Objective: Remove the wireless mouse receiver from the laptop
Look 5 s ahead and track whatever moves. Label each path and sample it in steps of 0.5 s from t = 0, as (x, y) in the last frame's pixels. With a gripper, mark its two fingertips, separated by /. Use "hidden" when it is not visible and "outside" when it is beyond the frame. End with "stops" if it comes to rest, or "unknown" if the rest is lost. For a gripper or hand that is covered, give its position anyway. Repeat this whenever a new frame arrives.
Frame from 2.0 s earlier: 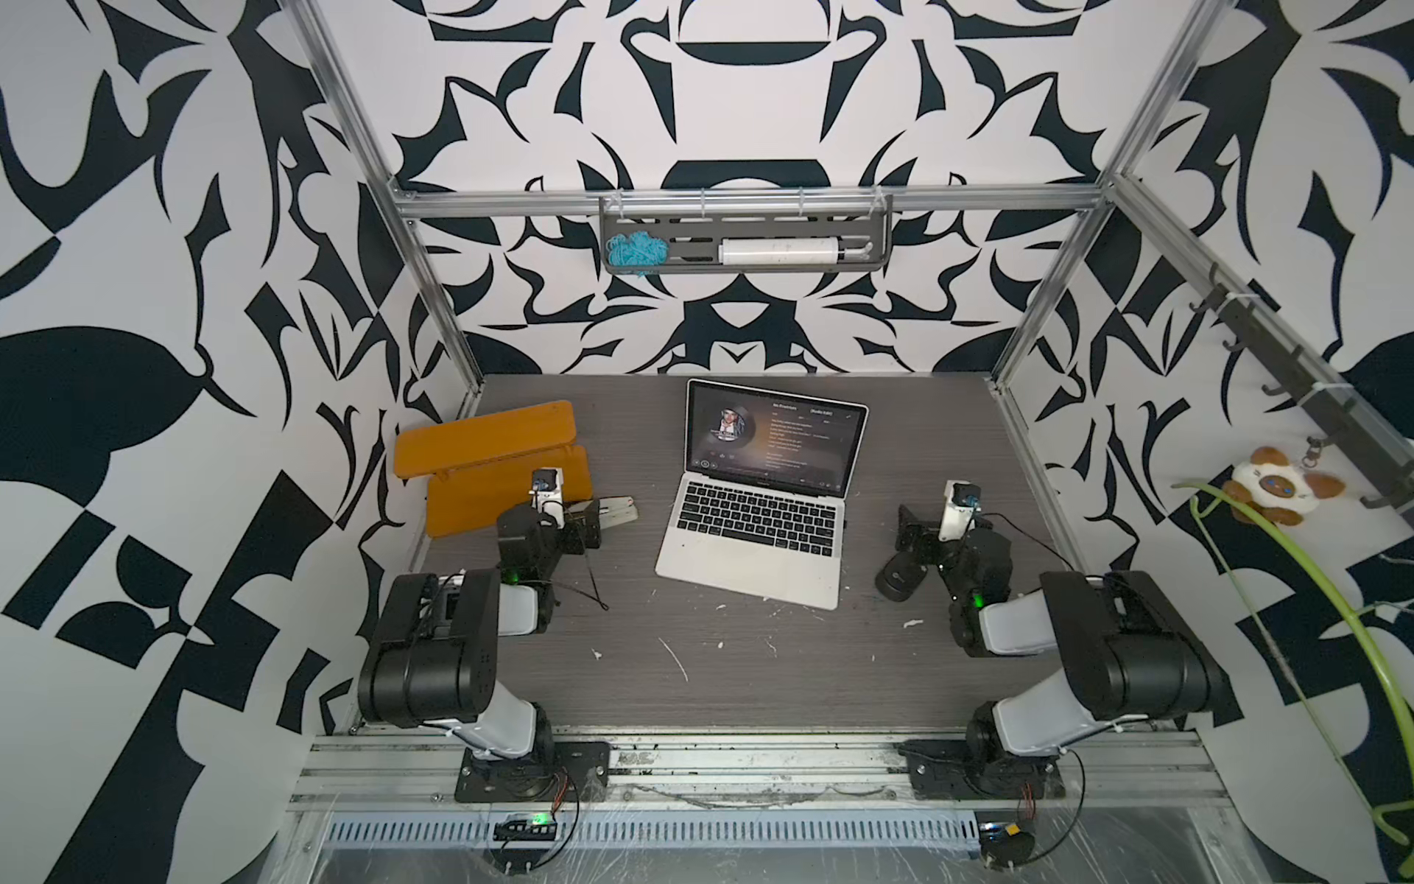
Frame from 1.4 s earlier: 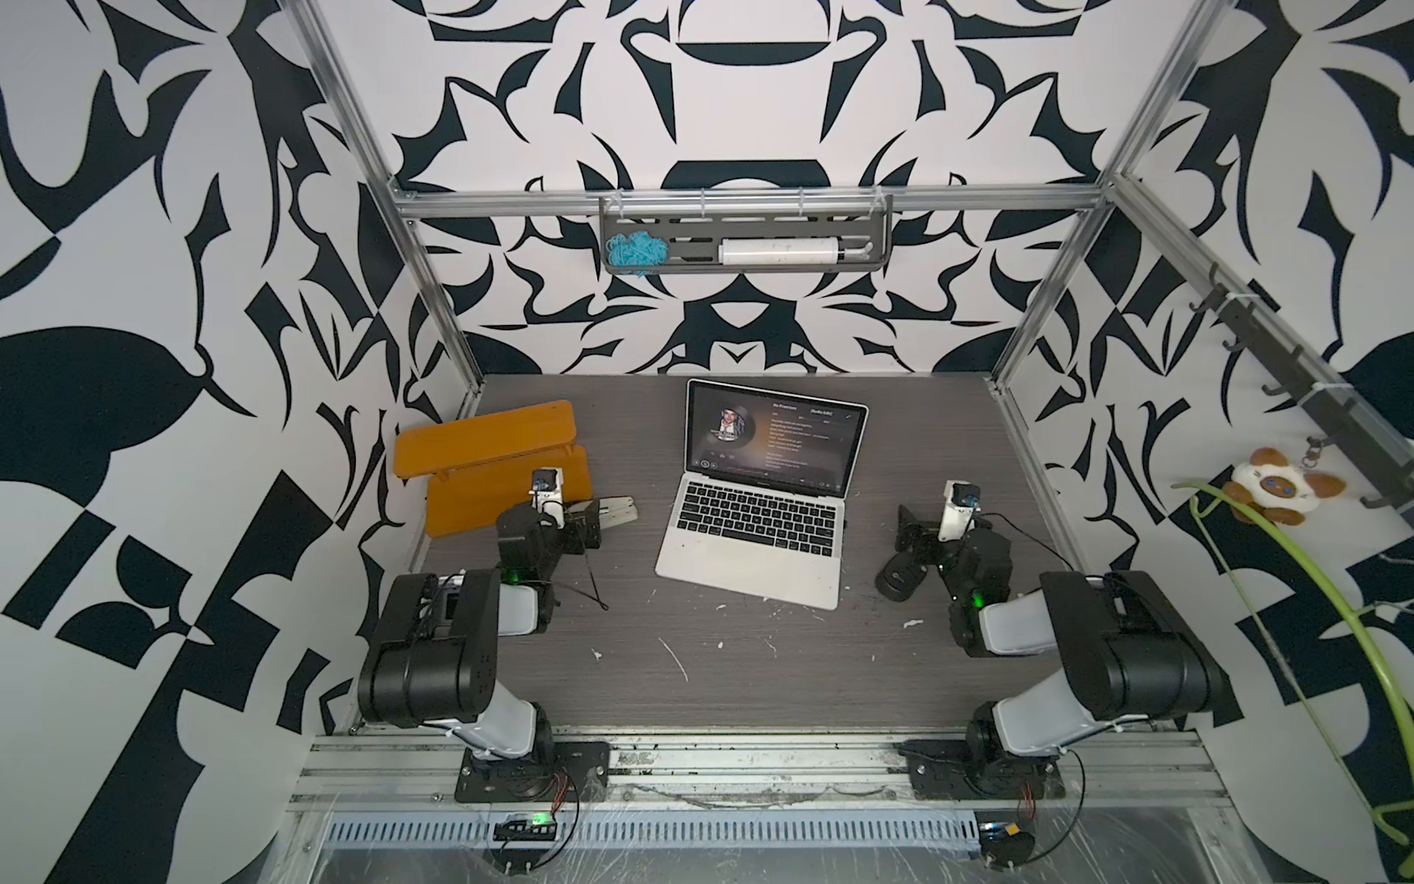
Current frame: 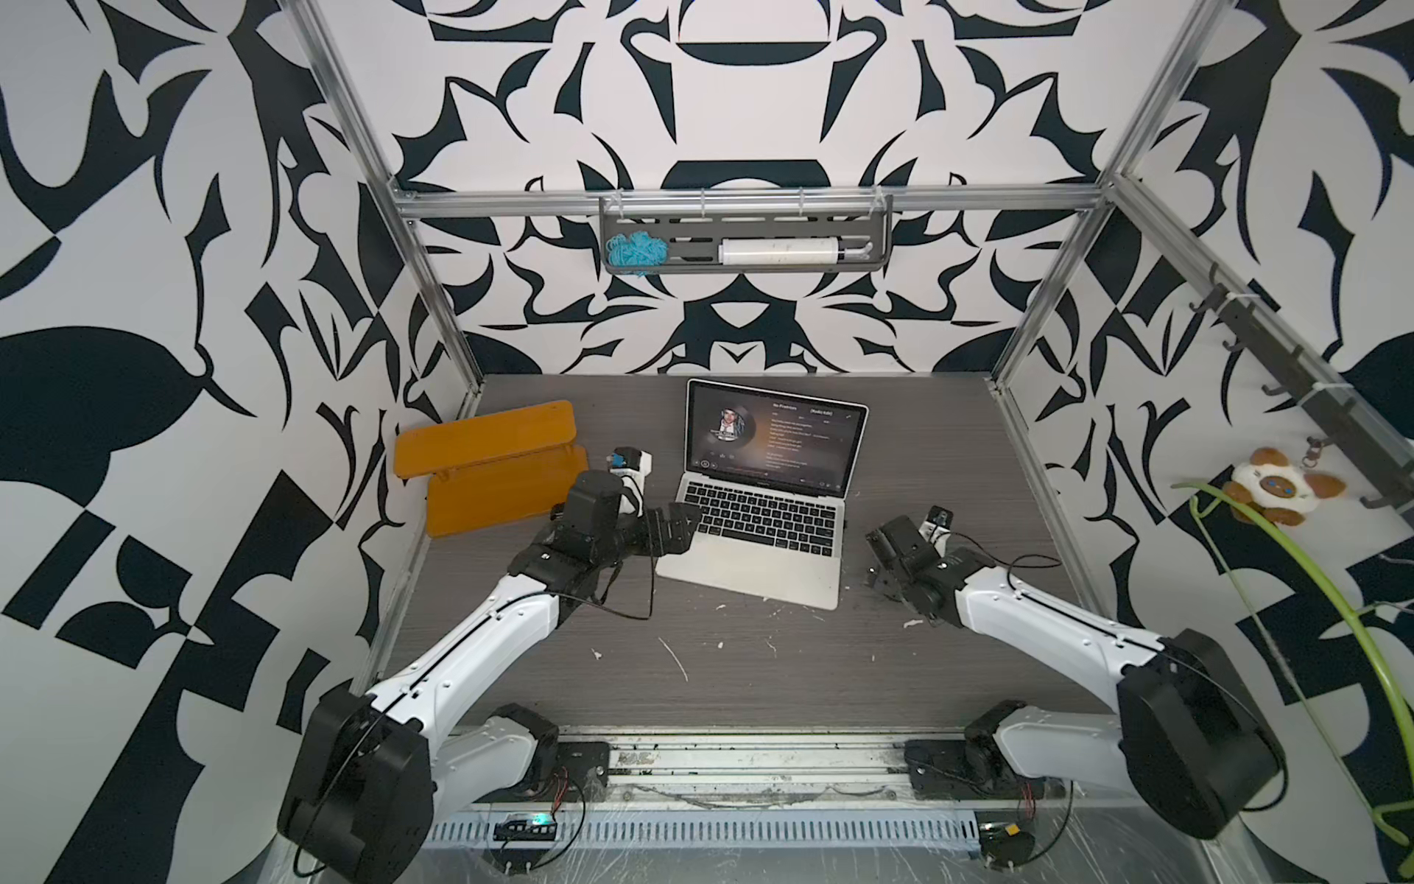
black wireless mouse: (899, 577) hidden hidden (837, 506) (773, 515) (753, 517) (740, 522) (734, 511) (736, 498) stops
left gripper: (687, 506)/(700, 519) (694, 511)/(707, 526) (694, 511)/(707, 526) (694, 511)/(707, 526) (694, 530)/(725, 539) (703, 480)/(718, 530) (714, 491)/(725, 537) (720, 493)/(722, 522) (731, 478)/(727, 515) stops
right gripper: (870, 577)/(899, 559) (868, 586)/(906, 566) (868, 582)/(902, 564) (836, 533)/(858, 507) (762, 530)/(767, 495) (751, 537)/(749, 497) (740, 546)/(740, 499) (736, 533)/(738, 491) (769, 483)/(769, 466) (757, 490)/(759, 478) (747, 503)/(750, 489)

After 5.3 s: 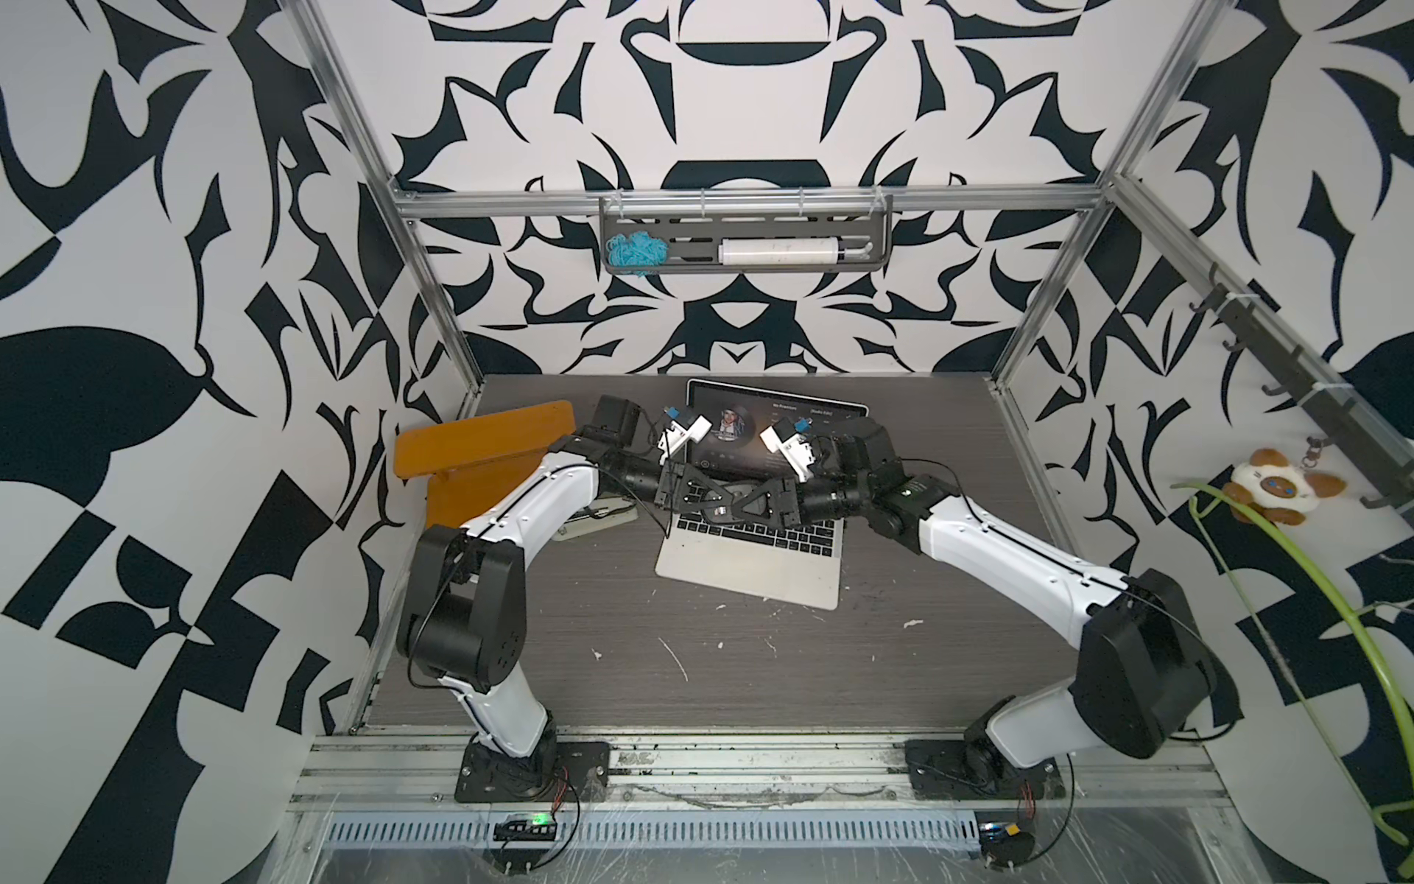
black wireless mouse: (731, 502) (733, 507) (734, 512) (732, 514) (731, 515) (731, 515) (722, 506) (746, 564) (767, 615) stops
black mouse battery cover: (751, 502) (753, 507) (753, 512) (752, 514) (751, 515) (752, 514) (760, 504) hidden hidden hidden (877, 575)
left gripper: (731, 484)/(722, 522) (731, 487)/(724, 526) (731, 492)/(725, 531) (730, 494)/(723, 534) (729, 495)/(722, 535) (729, 495)/(722, 534) (720, 488)/(714, 526) (744, 546)/(730, 576) (764, 597)/(745, 619) (762, 600)/(741, 620) (762, 593)/(732, 611)
right gripper: (742, 511)/(745, 495) (744, 504)/(746, 490) (751, 503)/(753, 492) (751, 507)/(753, 496) (751, 510)/(753, 499) (756, 509)/(758, 498) (760, 508)/(760, 497) (805, 544)/(810, 536) (844, 576)/(854, 572) (846, 594)/(858, 590) (844, 600)/(863, 593)

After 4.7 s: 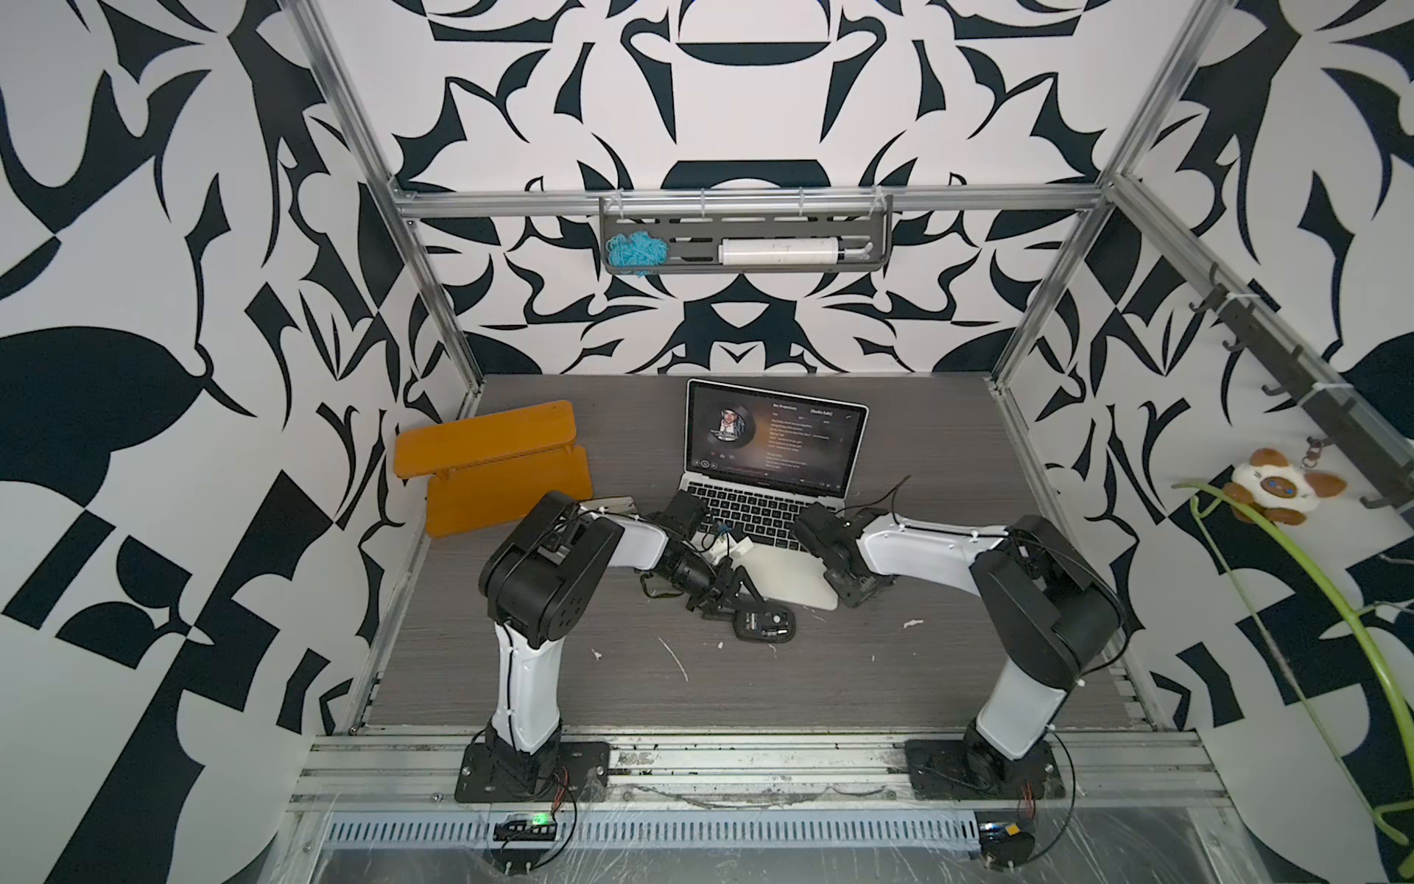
left gripper: (762, 601)/(736, 619) (762, 586)/(729, 603) (728, 541)/(706, 548) (714, 505)/(699, 517) (694, 491)/(681, 504) (686, 492)/(674, 506) stops
right gripper: (846, 606)/(859, 601) (842, 594)/(866, 586) (863, 527)/(864, 502) (856, 532)/(853, 517) (857, 539)/(853, 526) (857, 538)/(853, 526) (855, 537)/(854, 525) (851, 537)/(855, 524) (844, 530)/(848, 517) stops

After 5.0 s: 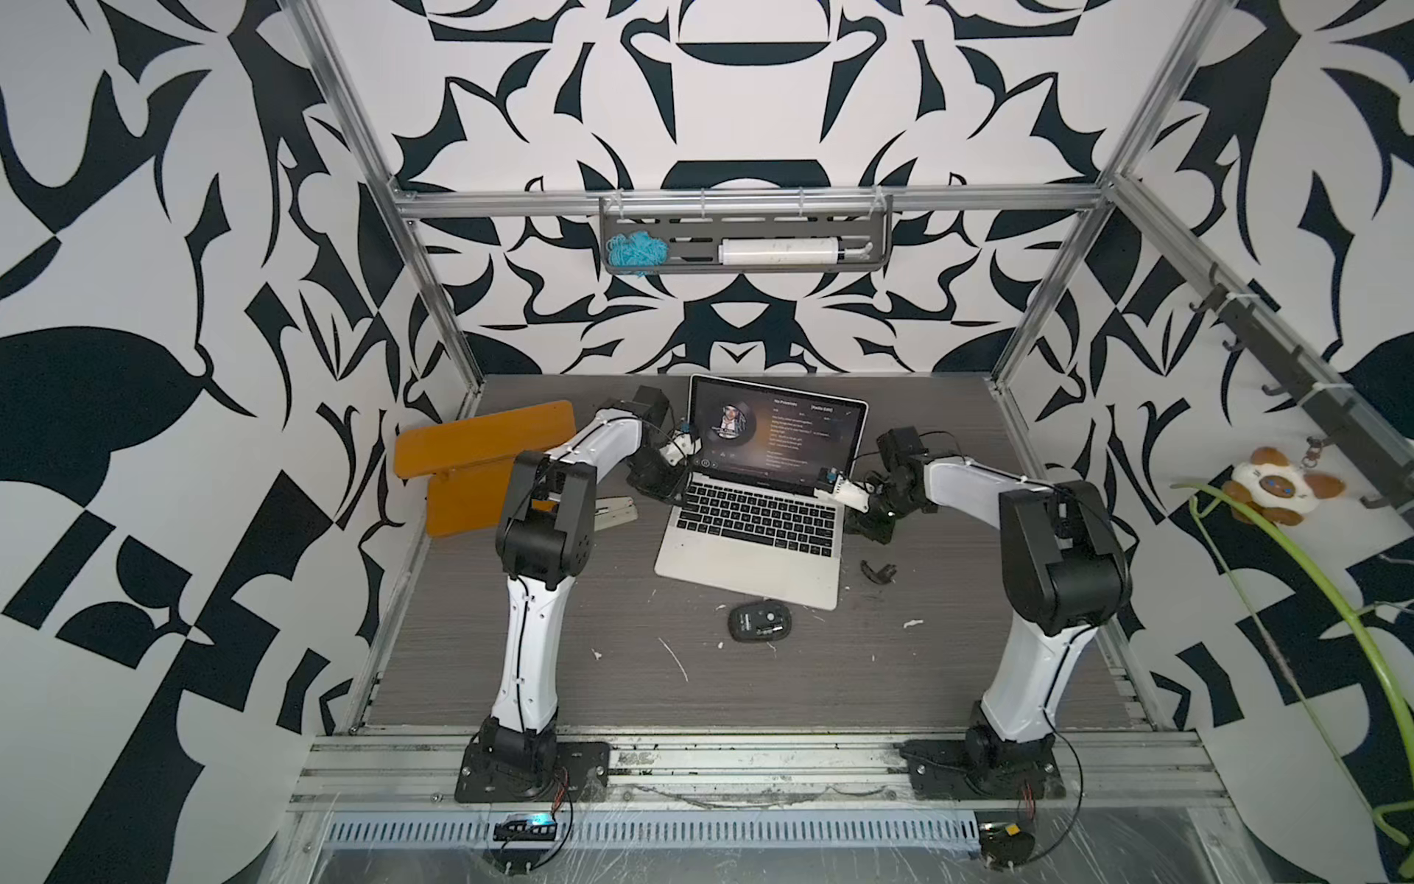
small USB mouse receiver: (846, 522) (846, 522) (848, 522) (857, 528) hidden hidden hidden hidden hidden hidden (776, 459)
left gripper: (683, 488)/(672, 504) (683, 488)/(672, 504) (683, 488)/(672, 504) (683, 488)/(671, 504) (683, 483)/(670, 506) (702, 480)/(692, 504) (730, 487)/(721, 511) (738, 495)/(729, 517) (738, 495)/(729, 517) (740, 491)/(731, 511) (745, 484)/(740, 496)
right gripper: (844, 526)/(846, 517) (844, 526)/(846, 517) (848, 527)/(850, 518) (854, 533)/(856, 524) (829, 533)/(831, 524) (785, 543)/(787, 534) (760, 533)/(763, 524) (751, 530)/(753, 521) (747, 528)/(749, 520) (753, 524)/(755, 516) (777, 464)/(777, 455)

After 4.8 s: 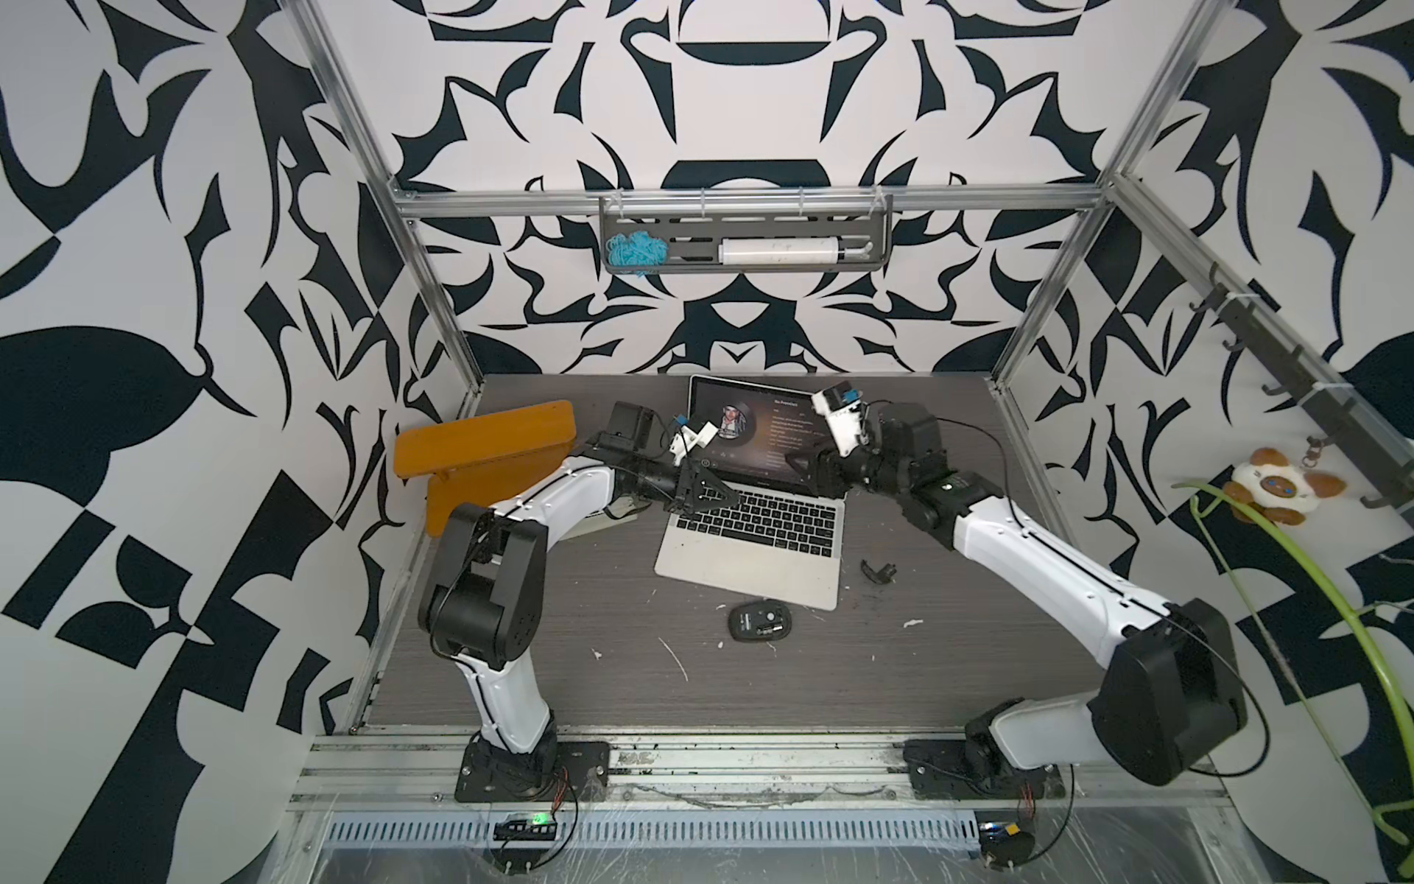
small USB mouse receiver: (789, 457) (757, 462) (747, 463) (747, 463) (747, 465) (747, 466) (754, 469) (779, 490) (795, 521) (795, 533) (794, 533)
left gripper: (745, 495)/(738, 508) (746, 467)/(743, 478) (745, 459)/(743, 470) (745, 461)/(742, 471) (745, 463)/(742, 472) (745, 464)/(742, 473) (740, 467)/(735, 483) (758, 515)/(745, 534) (773, 587)/(750, 614) (772, 611)/(748, 647) (764, 606)/(757, 644)
right gripper: (789, 462)/(789, 453) (760, 467)/(760, 458) (751, 467)/(751, 458) (751, 468)/(751, 459) (751, 470)/(751, 461) (751, 471)/(751, 462) (759, 474)/(759, 465) (782, 494)/(782, 485) (799, 526)/(799, 517) (800, 537)/(800, 528) (798, 537)/(798, 528)

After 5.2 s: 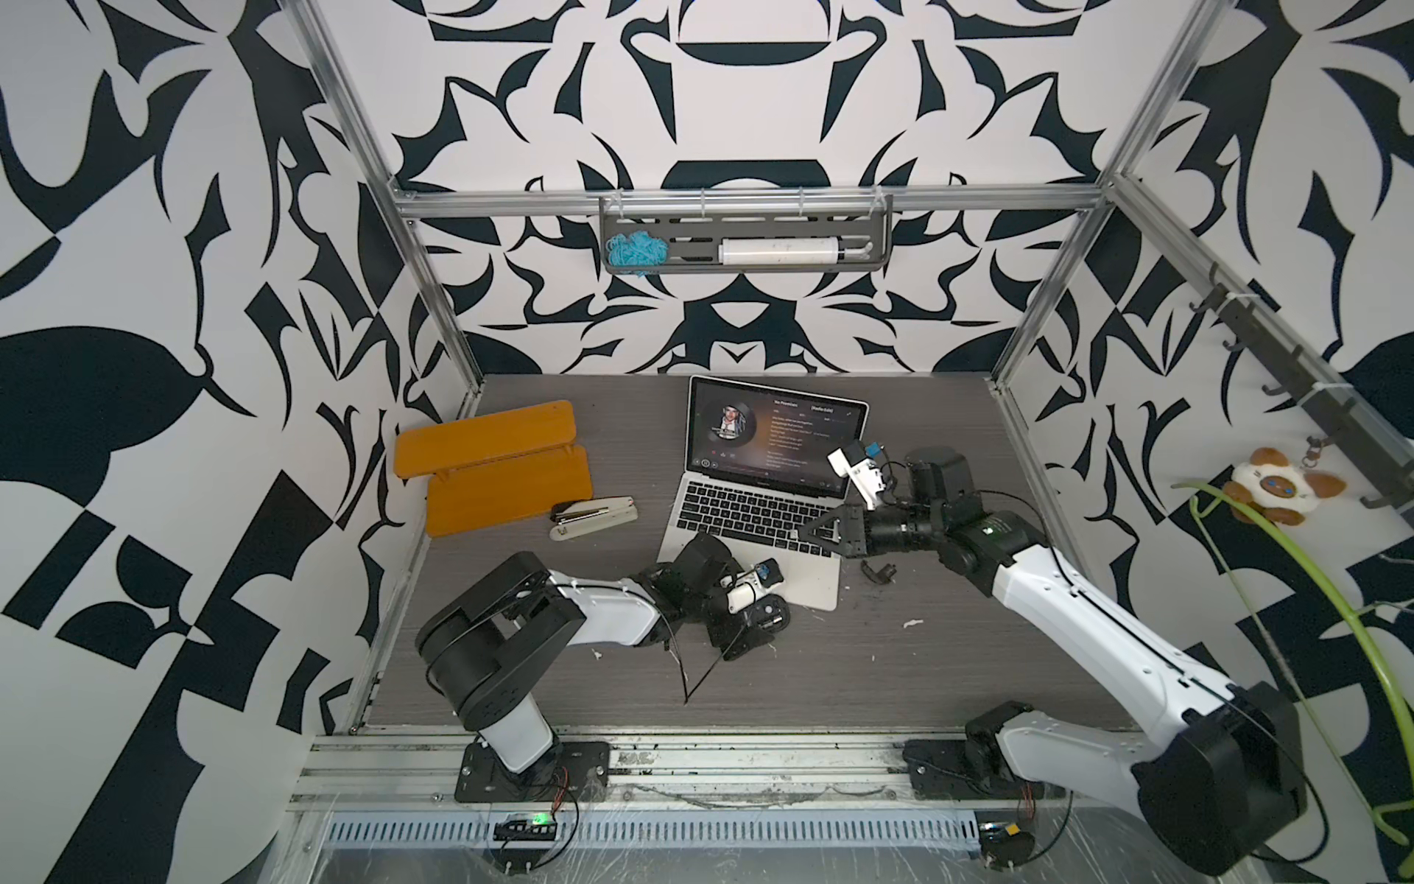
black wireless mouse: (760, 619) (760, 621) (787, 648) (796, 653) (798, 652) (793, 645) (790, 640) stops
small USB mouse receiver: (793, 533) (791, 533) (798, 528) (811, 536) (805, 572) (817, 608) (824, 630) hidden hidden hidden hidden
left gripper: (760, 603)/(762, 641) (758, 601)/(771, 639) (787, 628)/(809, 665) (794, 630)/(822, 679) (792, 630)/(818, 673) (784, 623)/(809, 665) (781, 620)/(806, 659) stops
right gripper: (798, 537)/(798, 528) (795, 537)/(795, 528) (802, 533)/(802, 524) (816, 540)/(816, 532) (808, 574)/(808, 565) (820, 610)/(817, 603) (826, 632)/(821, 625) (814, 624)/(810, 617) (807, 620)/(803, 614) stops

